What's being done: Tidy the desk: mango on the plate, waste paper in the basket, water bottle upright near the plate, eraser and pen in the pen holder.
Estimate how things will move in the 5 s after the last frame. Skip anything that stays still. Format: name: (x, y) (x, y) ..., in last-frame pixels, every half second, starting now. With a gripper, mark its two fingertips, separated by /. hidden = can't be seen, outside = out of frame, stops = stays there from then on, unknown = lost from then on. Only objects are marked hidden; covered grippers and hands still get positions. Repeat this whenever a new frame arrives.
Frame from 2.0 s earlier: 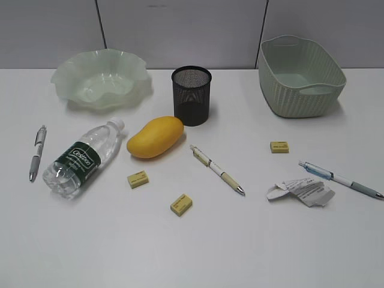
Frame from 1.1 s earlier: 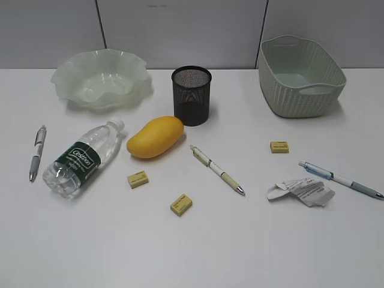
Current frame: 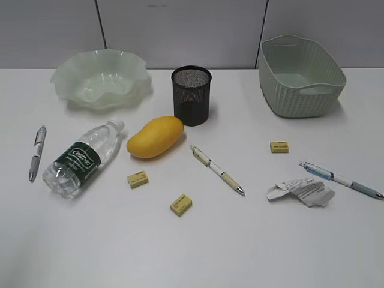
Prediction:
yellow mango: (155, 137) (155, 137) (155, 137) (155, 137) (155, 137) (155, 137) (156, 137) (150, 128) (102, 73) (90, 59) (95, 59)
robot's left gripper: outside outside outside/(34, 62) (87, 105)/(117, 120) (124, 113)/(148, 129) (135, 131)/(156, 148) (140, 141)/(158, 155) (132, 134)/(150, 148) (86, 77)/(108, 91) (61, 29)/(86, 38) (83, 50)/(106, 58)

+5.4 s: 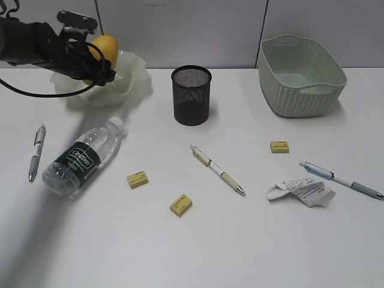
yellow mango: (100, 59) (99, 80) (98, 85) stops
robot's left gripper: (89, 69)/(111, 76) (89, 72)/(113, 80) (82, 59)/(106, 67) (56, 66)/(80, 72) (31, 58)/(59, 61) outside/(11, 84) outside outside outside stops
robot's right gripper: outside outside outside outside outside outside outside outside outside outside (360, 149)/outside

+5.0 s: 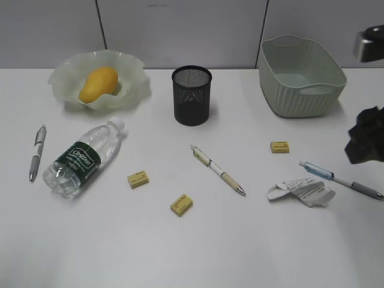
crumpled white paper: (302, 191) (302, 191) (302, 191) (303, 195) (299, 177) (293, 88) (294, 69) (296, 72) (298, 76) (300, 84) (300, 85)
robot's right gripper: (353, 153)/outside (313, 177)/(351, 165) (298, 190)/(332, 176) (288, 200)/(317, 186) (304, 194)/(311, 191) (304, 115)/(311, 112) (322, 15)/(330, 14) (308, 53)/(314, 52) (289, 61)/(315, 57) (302, 40)/(333, 36) (336, 13)/(373, 11)

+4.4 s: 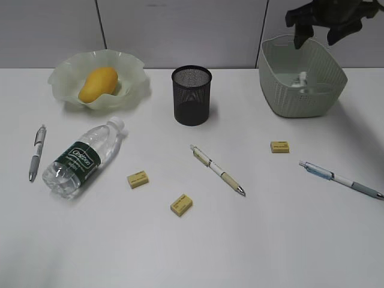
robot's left gripper: outside outside outside outside outside outside (7, 72)/(34, 72) (47, 104)/(78, 111) (63, 121)/(94, 127) (62, 138)/(91, 147) (67, 148)/(95, 157)
robot's right gripper: (298, 45)/(328, 41) (333, 13)/(369, 11) outside outside outside stops

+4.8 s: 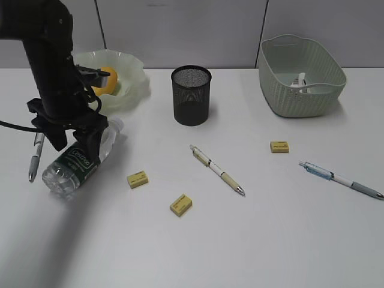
clear water bottle with green label: (83, 158) (81, 157) (78, 153) (67, 119) (39, 46) (40, 39) (46, 41) (63, 65) (59, 82) (63, 91) (67, 100)
robot's left gripper: (63, 147)/(91, 156) (72, 156)/(98, 164) (71, 161)/(94, 168) (72, 128)/(97, 132) (38, 50)/(69, 52) (14, 19)/(46, 17) (38, 35)/(68, 35) (59, 70)/(86, 70) (54, 85)/(80, 85) (49, 98)/(74, 97) (61, 100)/(85, 99)

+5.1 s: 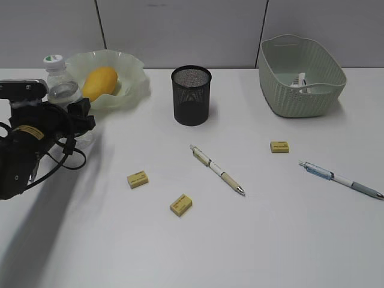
robot's left gripper: (63, 103)/(87, 103) (62, 103)/(89, 103) (60, 109)/(90, 110) (41, 115)/(74, 117) (8, 110)/(46, 114) outside outside outside stops
robot's right gripper: outside outside outside outside outside outside outside outside outside (354, 163)/(379, 142) (344, 166)/(363, 148)

